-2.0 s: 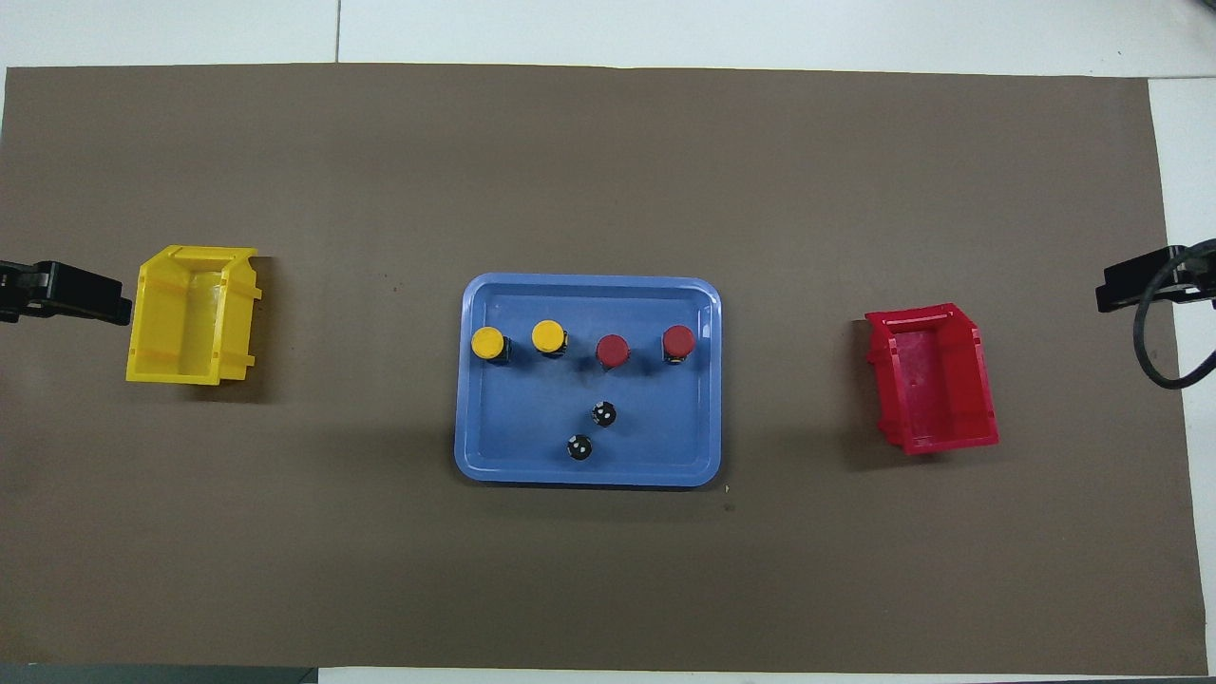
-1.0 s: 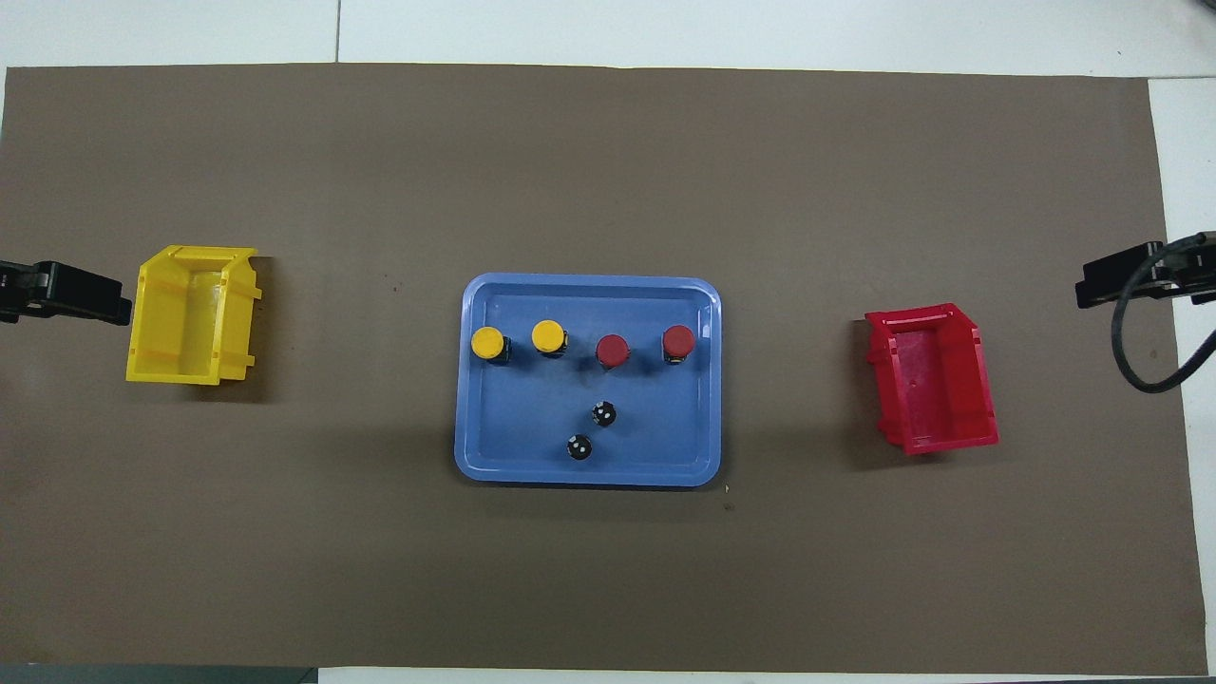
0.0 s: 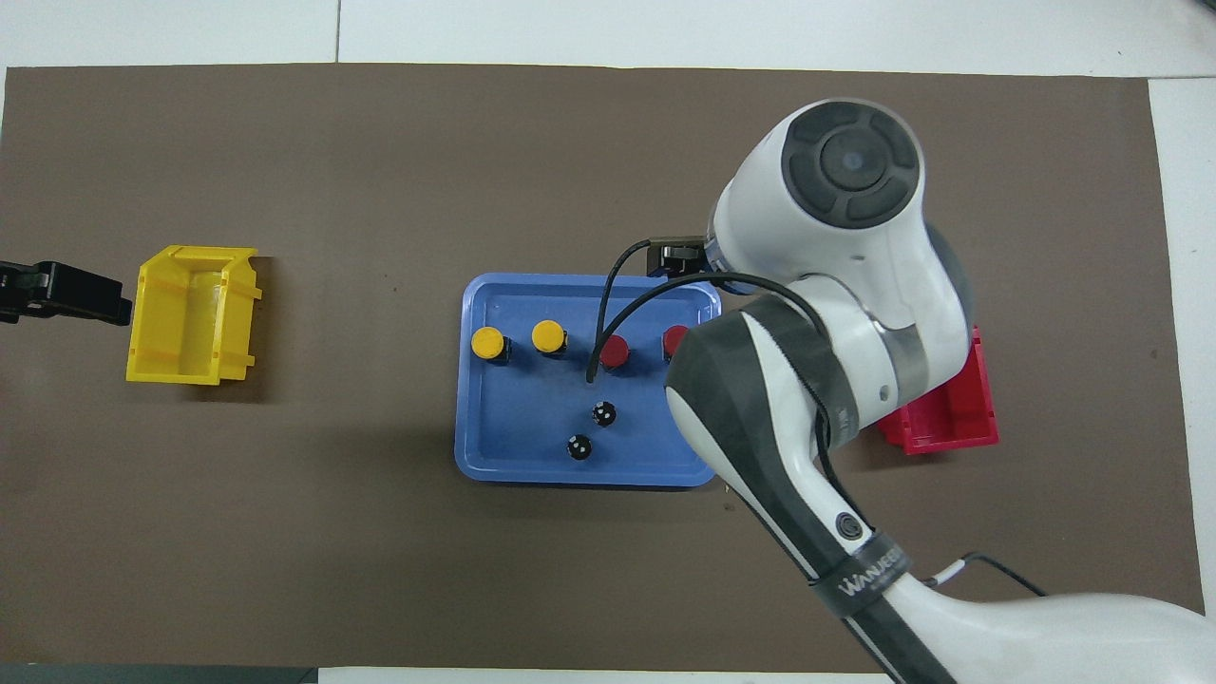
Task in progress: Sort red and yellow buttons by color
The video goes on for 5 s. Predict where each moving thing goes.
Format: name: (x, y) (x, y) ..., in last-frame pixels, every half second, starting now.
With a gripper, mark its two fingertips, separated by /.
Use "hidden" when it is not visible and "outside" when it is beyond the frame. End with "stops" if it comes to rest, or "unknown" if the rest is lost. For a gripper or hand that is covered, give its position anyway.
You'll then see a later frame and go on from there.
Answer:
red button: (678, 342) (678, 342) hidden hidden (771, 315) hidden hidden hidden (929, 386) hidden (929, 386)
yellow button: (488, 344) (488, 344) (488, 344) (488, 344) (488, 344) (488, 344) (488, 344) hidden (456, 317) (276, 287) (141, 293)
robot's left gripper: (113, 310)/(9, 310) (121, 311)/(17, 309) (114, 311)/(9, 310) (118, 305)/(13, 307) (349, 271)/(263, 283) (494, 308)/(434, 319) (518, 327)/(459, 338) (516, 326)/(462, 337) (494, 316)/(465, 324) (284, 268)/(248, 274) (150, 277)/(115, 281)
robot's right gripper: (760, 272)/(676, 270) (730, 321)/(659, 321) (705, 341)/(657, 342) (695, 342)/(664, 343) (786, 306)/(751, 307) (984, 335)/(951, 339) (970, 365)/(938, 370) (958, 378)/(923, 384) (995, 339)/(942, 350) (810, 293)/(752, 297) (644, 315)/(595, 312)

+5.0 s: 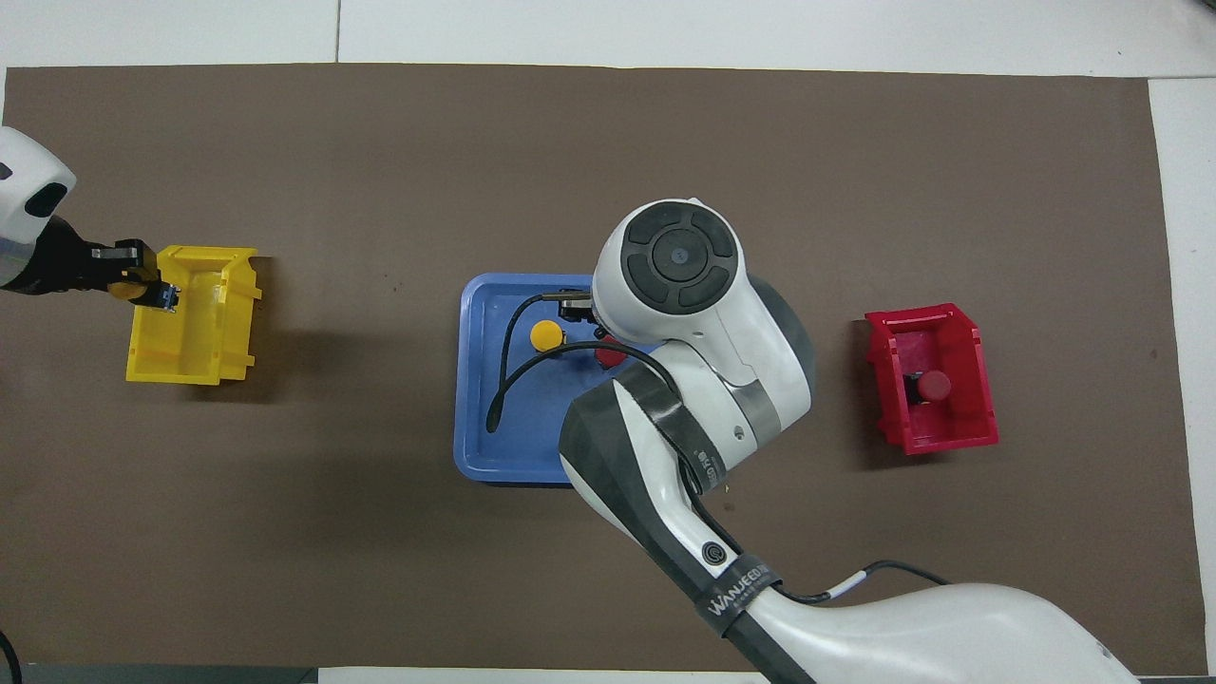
red button: (612, 352) hidden hidden hidden (911, 302) (941, 344) (928, 350) stops
yellow button: (139, 291) (181, 336) stops
yellow button: (549, 338) (549, 338) (549, 338) (549, 338) (549, 338) (549, 338) hidden (523, 317) (302, 268) (169, 276) (185, 289)
robot's left gripper: (149, 275)/(114, 280) (194, 320)/(163, 325) (206, 328)/(163, 334) (182, 307)/(130, 314) (382, 263)/(304, 284) (571, 307)/(502, 323) (573, 316)/(516, 328) (547, 314)/(519, 321) (315, 244)/(282, 250) (181, 261)/(150, 263) (200, 276)/(171, 278)
robot's right gripper: (646, 314)/(596, 312) (629, 333)/(585, 333) (630, 342)/(597, 342) (702, 290)/(668, 291) (960, 284)/(925, 290) (964, 324)/(932, 331) (946, 335)/(916, 341) (963, 329)/(910, 341) (1076, 301)/(990, 320) (1199, 315)/(1095, 333) (1197, 311)/(1092, 326)

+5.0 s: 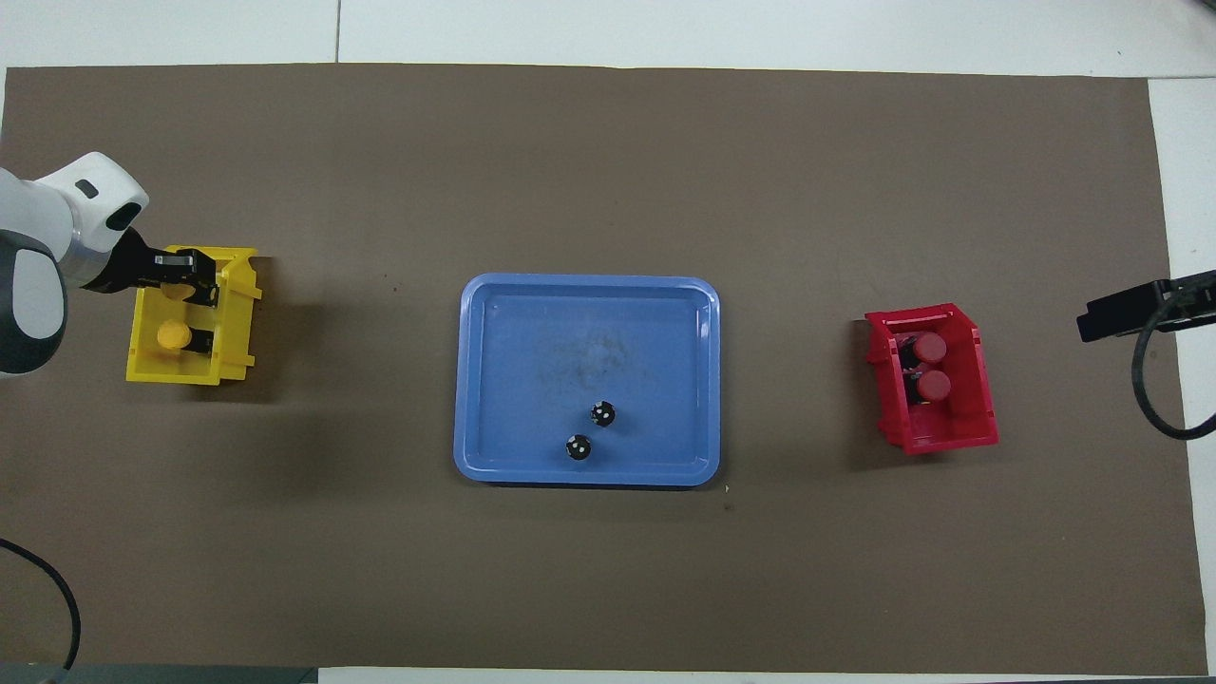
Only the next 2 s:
robot's left gripper: (200, 276)/(171, 278) (208, 279)/(180, 281) (193, 248)/(124, 252) (103, 240)/(13, 243) (60, 277)/outside

